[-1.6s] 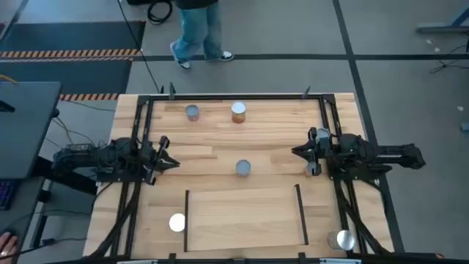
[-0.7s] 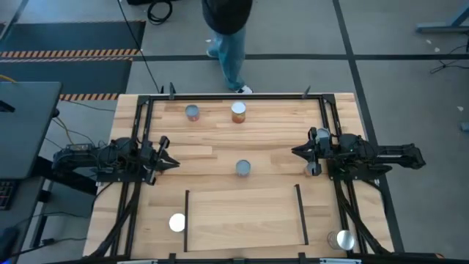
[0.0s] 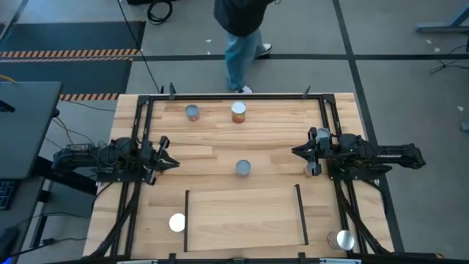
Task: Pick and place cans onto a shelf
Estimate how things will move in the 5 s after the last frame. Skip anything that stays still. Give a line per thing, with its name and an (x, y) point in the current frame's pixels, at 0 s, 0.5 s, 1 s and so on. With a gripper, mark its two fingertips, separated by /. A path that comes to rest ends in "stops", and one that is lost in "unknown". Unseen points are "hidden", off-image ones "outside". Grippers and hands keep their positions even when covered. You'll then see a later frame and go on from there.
robot's left gripper: (180, 164)/(180, 166) (180, 164)/(180, 166) (180, 152)/(180, 153) (174, 149)/(174, 149) (149, 159)/(151, 162) (142, 156)/(151, 169) (148, 154)/(156, 167) (147, 157)/(156, 170) (151, 156)/(159, 169) (152, 158)/(160, 171) (153, 162)/(160, 177)

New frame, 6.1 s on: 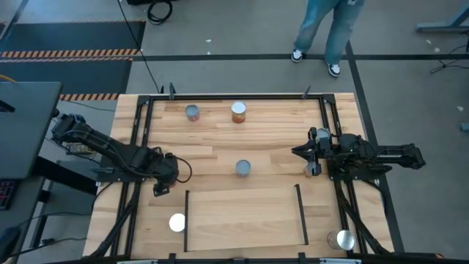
orange-labelled can: (166, 178) hidden hidden hidden hidden (178, 167) (196, 188) (201, 197) hidden hidden (200, 202)
robot's left gripper: (164, 167)/(167, 183) (164, 167)/(167, 184) (167, 167)/(169, 184) (167, 166)/(169, 184) (164, 167)/(164, 183) (170, 144)/(171, 162) (191, 172)/(187, 193) (201, 183)/(197, 203) (201, 191)/(199, 212) (202, 190)/(199, 212) (207, 172)/(202, 196)

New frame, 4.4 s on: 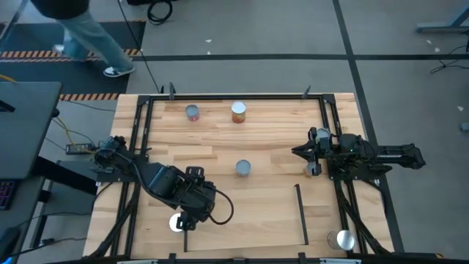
robot's left gripper: (202, 190)/(199, 212) (206, 182)/(199, 206) (221, 120)/(222, 141) (238, 105)/(247, 118) (236, 97)/(243, 110) (241, 105)/(244, 114) (243, 98)/(249, 111) (231, 96)/(244, 106) (227, 110)/(242, 118) (228, 115)/(244, 120) (229, 117)/(244, 120)

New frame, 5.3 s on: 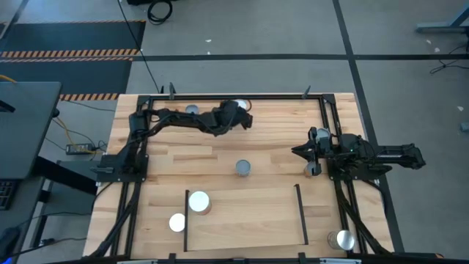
robot's left gripper: (230, 111)/(246, 114) (229, 105)/(243, 112) (230, 106)/(245, 112) (232, 108)/(245, 114) (232, 107)/(245, 113) (233, 111)/(244, 118) (237, 114)/(247, 121) (248, 109)/(248, 109) (244, 100)/(252, 108) (238, 102)/(252, 110) (233, 100)/(247, 106)

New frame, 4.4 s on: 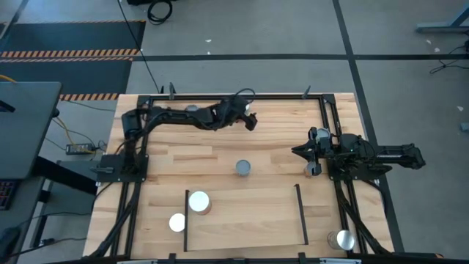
orange-labelled can: (242, 109) (241, 109) (242, 110) (242, 109) (243, 112) (250, 118) (253, 130) (241, 167) (224, 208) (209, 226) (199, 237)
robot's left gripper: (242, 103)/(255, 113) (233, 101)/(248, 107) (233, 100)/(248, 104) (233, 104)/(242, 106) (238, 106)/(239, 106) (245, 105)/(245, 105) (255, 118)/(255, 118) (239, 150)/(239, 150) (220, 204)/(220, 204) (201, 217)/(201, 217) (204, 222)/(204, 222)

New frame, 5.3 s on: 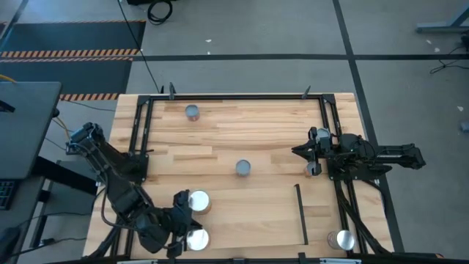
orange-labelled can: (198, 238) (199, 237) (200, 235) (201, 232) (199, 232) (201, 230) (202, 230) (202, 230) hidden hidden hidden
robot's left gripper: (202, 227)/(202, 228) (203, 226)/(203, 226) (204, 225)/(204, 225) (205, 221)/(205, 221) (204, 221)/(204, 221) (206, 216)/(205, 223) (222, 208)/(220, 217) (236, 195)/(235, 203) (224, 228)/(222, 237) (217, 240)/(214, 248) (228, 229)/(227, 237)

